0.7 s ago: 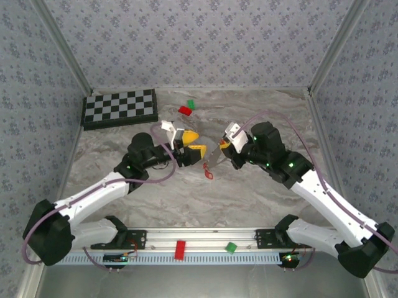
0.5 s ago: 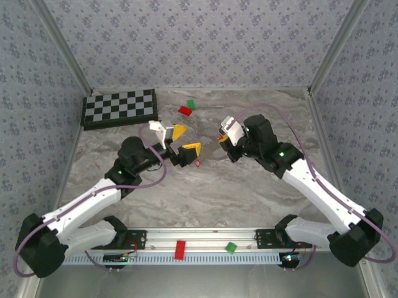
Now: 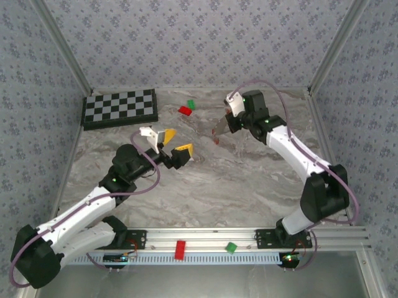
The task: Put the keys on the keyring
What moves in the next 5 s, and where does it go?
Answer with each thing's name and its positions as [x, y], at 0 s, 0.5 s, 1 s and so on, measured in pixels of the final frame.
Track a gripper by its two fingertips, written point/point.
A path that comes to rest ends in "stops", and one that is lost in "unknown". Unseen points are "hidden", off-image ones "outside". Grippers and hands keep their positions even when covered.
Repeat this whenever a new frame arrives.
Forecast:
metal keyring with red-tagged keys: [221, 127] [230, 129] [236, 135] [241, 147] [244, 153] [247, 158] stops
robot's left gripper: [175, 132]/[191, 144] [174, 133]/[190, 144] [174, 132]/[190, 143] [174, 133]/[190, 143] [174, 133]/[189, 144] [171, 133]/[186, 144] [171, 133]/[186, 144] [171, 133]/[186, 144] [172, 134]/[187, 144] [158, 135]/[178, 138] [121, 140]/[144, 132]
robot's right gripper: [228, 116]/[228, 116] [236, 115]/[236, 115] [244, 130]/[244, 130] [255, 146]/[255, 146] [258, 160]/[258, 160] [252, 170]/[252, 170] [249, 180]/[249, 180] [247, 180]/[253, 182] [254, 180]/[263, 183] [258, 162]/[281, 169] [276, 147]/[299, 153]

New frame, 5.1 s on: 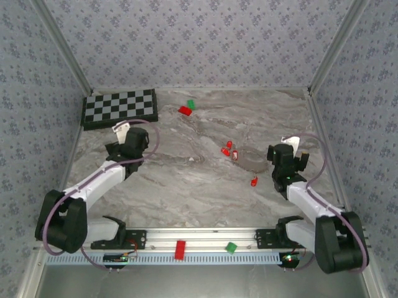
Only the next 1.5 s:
robot's left gripper: [113, 144]/[135, 135] [99, 150]/[120, 143] [111, 150]/[132, 147] [111, 144]/[132, 141]
robot's right gripper: [278, 147]/[301, 153] [278, 143]/[300, 149] [270, 143]/[292, 146] [271, 141]/[292, 144]

